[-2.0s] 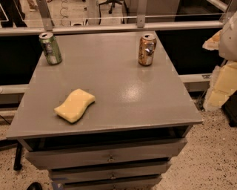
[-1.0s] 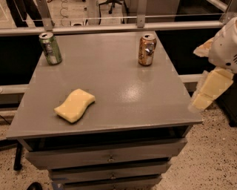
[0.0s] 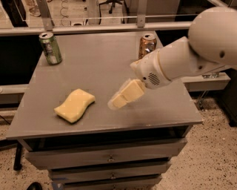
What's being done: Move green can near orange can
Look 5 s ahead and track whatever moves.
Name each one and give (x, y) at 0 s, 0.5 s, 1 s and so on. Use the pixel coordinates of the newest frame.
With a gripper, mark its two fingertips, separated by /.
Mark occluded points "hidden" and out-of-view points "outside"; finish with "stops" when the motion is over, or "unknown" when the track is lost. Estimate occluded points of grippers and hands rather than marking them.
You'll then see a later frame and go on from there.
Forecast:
robot gripper with yellow fingers: (111, 106)/(131, 65) (106, 99)/(129, 60) (106, 99)/(130, 60) (86, 100)/(112, 65) (69, 92)/(96, 61) (52, 80)/(81, 52) (36, 68)/(66, 43) (31, 65)/(60, 40) (32, 62)/(57, 41) (39, 57)/(53, 44) (45, 54)/(56, 44)

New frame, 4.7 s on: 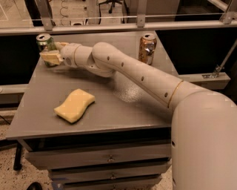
green soda can: (48, 50) (54, 49) (60, 48) (74, 51) (91, 58) (116, 62) (140, 66) (156, 67) (155, 62) (153, 58) (153, 57)
robot gripper with yellow fingers: (41, 55)/(52, 45) (47, 54)/(59, 43) (53, 53)/(66, 42) (68, 56)/(80, 44) (85, 63)/(99, 50) (109, 67)/(124, 56) (133, 71)/(149, 61) (148, 72)/(165, 63) (147, 66)/(163, 58) (146, 62)/(162, 54) (146, 61)/(161, 53)

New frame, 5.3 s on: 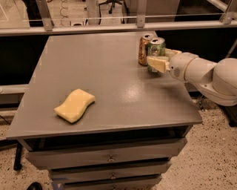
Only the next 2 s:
green soda can: (156, 55) (156, 59) stops
robot gripper with yellow fingers: (148, 59)/(163, 52) (142, 67)/(174, 49) (140, 69)/(176, 48) (143, 73)/(180, 45) (154, 77)/(192, 39)

